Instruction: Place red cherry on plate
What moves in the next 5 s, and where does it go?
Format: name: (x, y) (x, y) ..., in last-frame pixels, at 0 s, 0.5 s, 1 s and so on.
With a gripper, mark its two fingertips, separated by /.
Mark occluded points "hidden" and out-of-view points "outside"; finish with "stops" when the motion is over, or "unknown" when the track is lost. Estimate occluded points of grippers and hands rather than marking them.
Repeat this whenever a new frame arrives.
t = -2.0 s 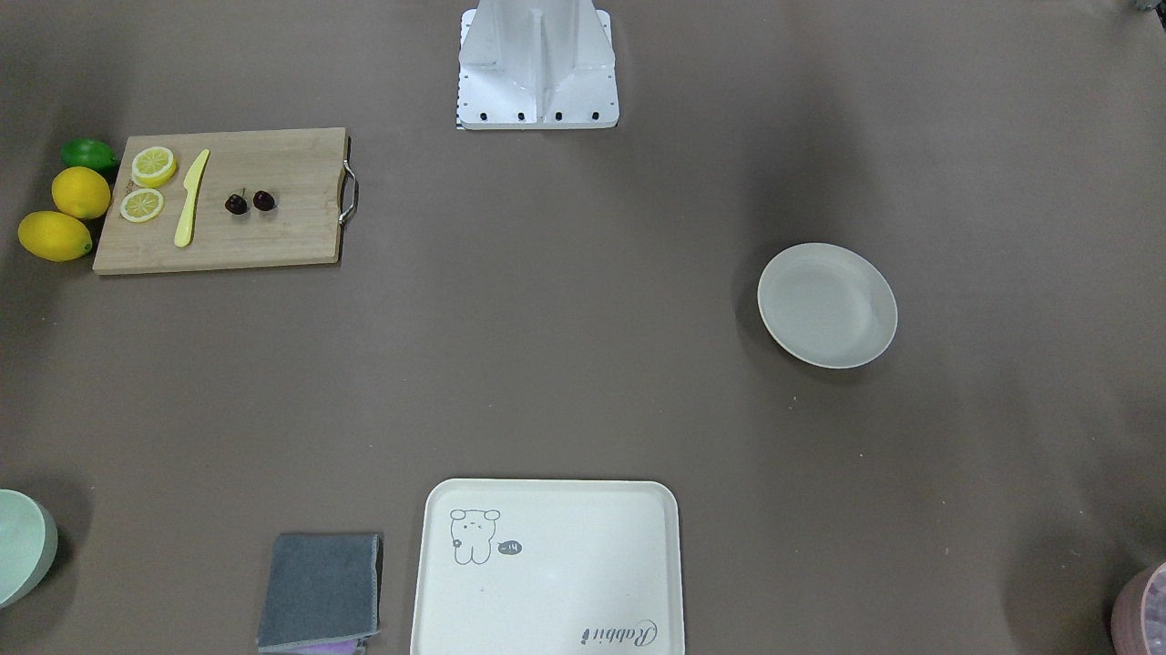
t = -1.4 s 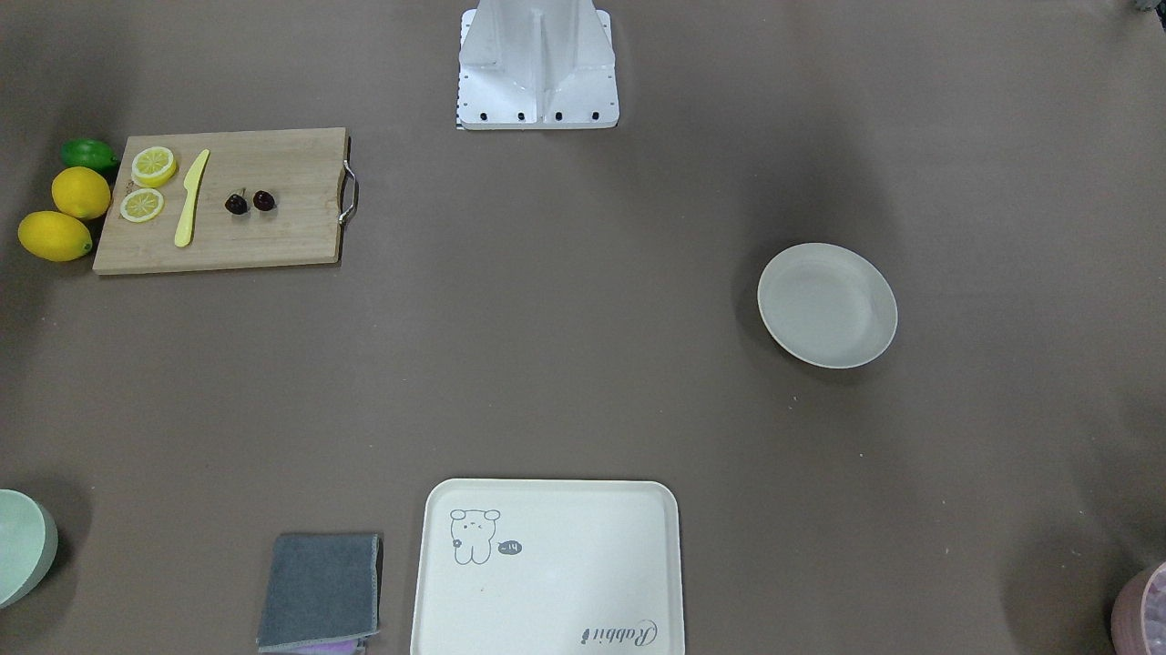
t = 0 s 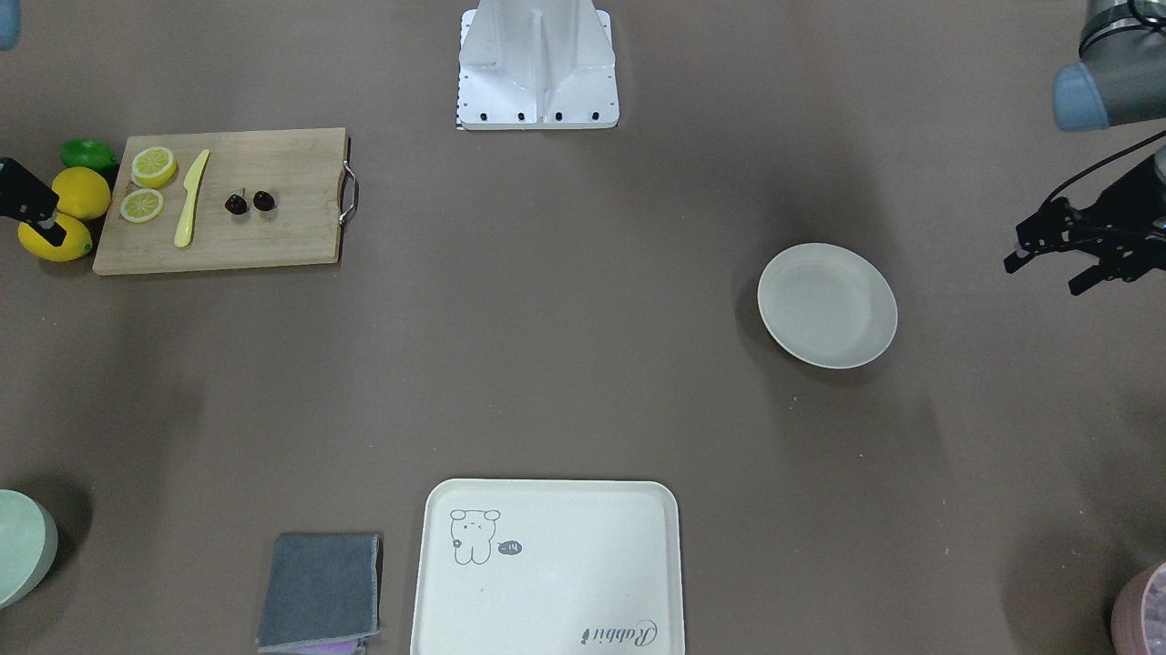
round cream plate: (827, 306) (827, 306) (827, 306) (785, 302) (695, 294) (605, 286) (555, 280) (547, 281) stops
robot's left gripper: (1068, 289)/(1007, 268) (952, 312)/(903, 297) (907, 313)/(882, 305) (884, 307)/(882, 306) (828, 307)/(827, 306) (682, 293)/(681, 292) (621, 279)/(619, 278) (628, 279)/(606, 275) (705, 249)/(642, 235) (933, 272)/(858, 249) (1078, 281)/(998, 253)
robot's right gripper: (70, 251)/outside (98, 251)/(25, 260) (98, 251)/(25, 260) (98, 251)/(25, 260) (98, 250)/(25, 259) (96, 249)/(23, 257) (96, 249)/(23, 257) (113, 246)/(43, 252) (185, 228)/(118, 230) (257, 208)/(191, 215) (274, 208)/(211, 219)

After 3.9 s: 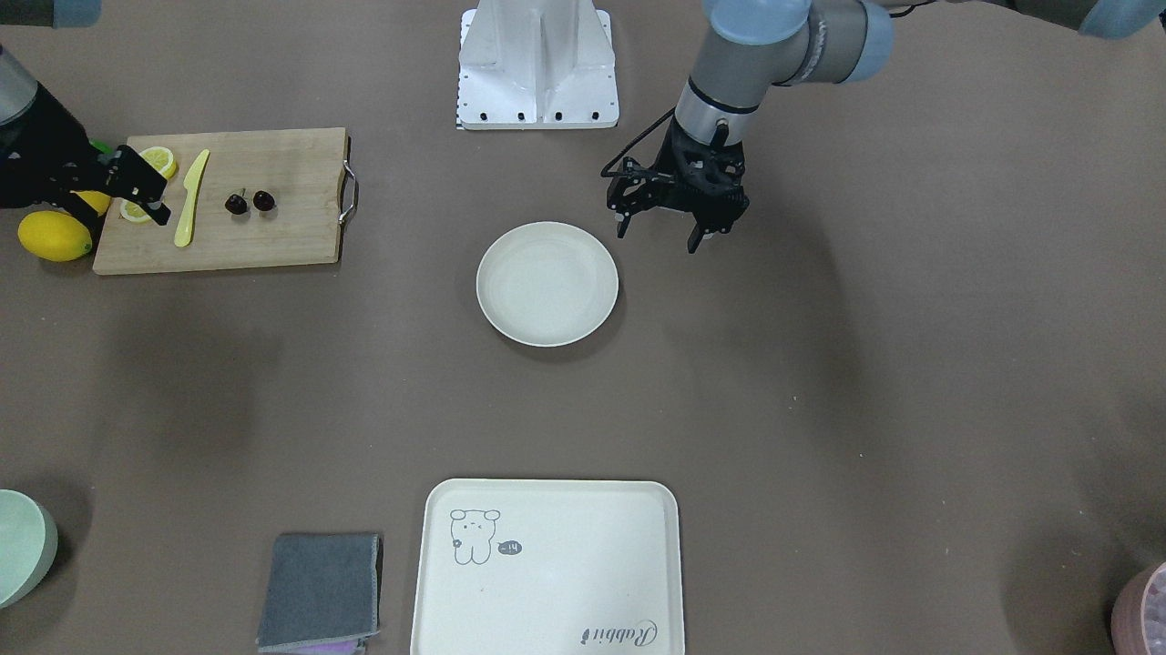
pair of dark red cherries: (250, 202) (250, 202) (250, 202) (250, 202) (250, 202) (250, 202) (250, 202) (251, 200) (293, 204) (336, 208) (412, 226)
robot's left gripper: (688, 252)/(628, 239) (900, 268)/(826, 246) (1072, 282)/(992, 254) (1086, 280)/(1006, 252) stops
robot's right gripper: (174, 230)/(108, 232) (250, 210)/(185, 217) (274, 206)/(211, 216) (280, 218)/(221, 230) (285, 209)/(227, 218) (281, 207)/(228, 216) (283, 206)/(231, 214) (276, 209)/(245, 214) (284, 207)/(255, 212) (342, 214)/(313, 218) (457, 239)/(428, 238)

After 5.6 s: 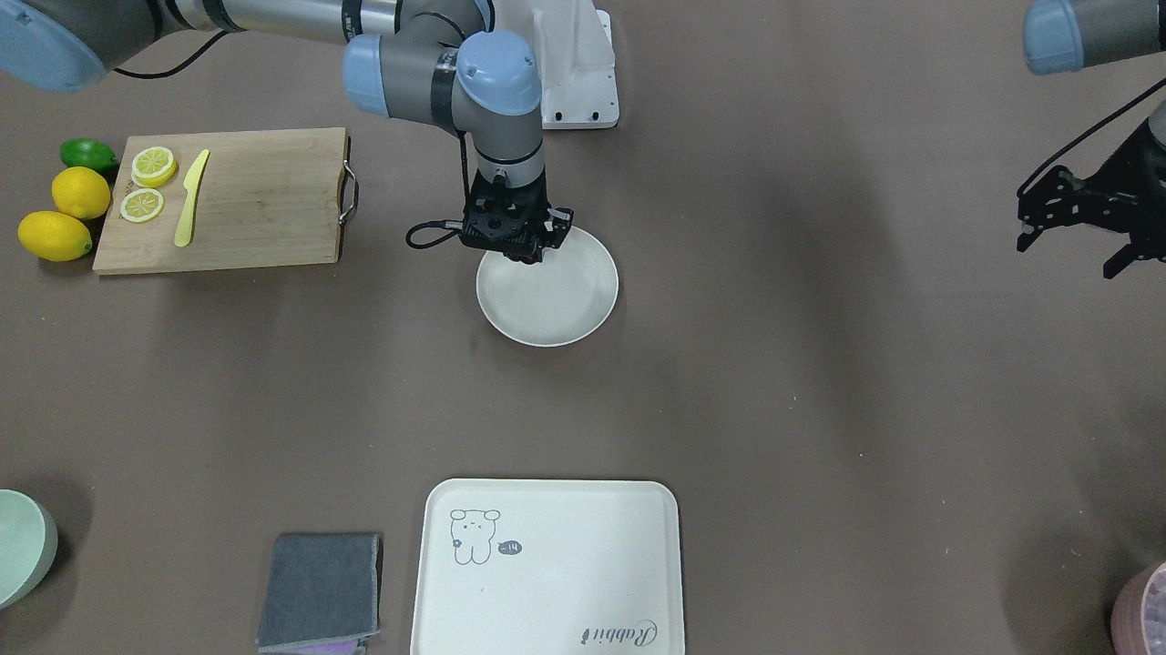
robot's left gripper: (1104, 270)/(1025, 247) outside/(1106, 248) outside outside stops
robot's right gripper: (551, 265)/(512, 258) (539, 272)/(479, 262) (422, 305)/(356, 297) (125, 329)/(39, 338) outside outside outside outside stops

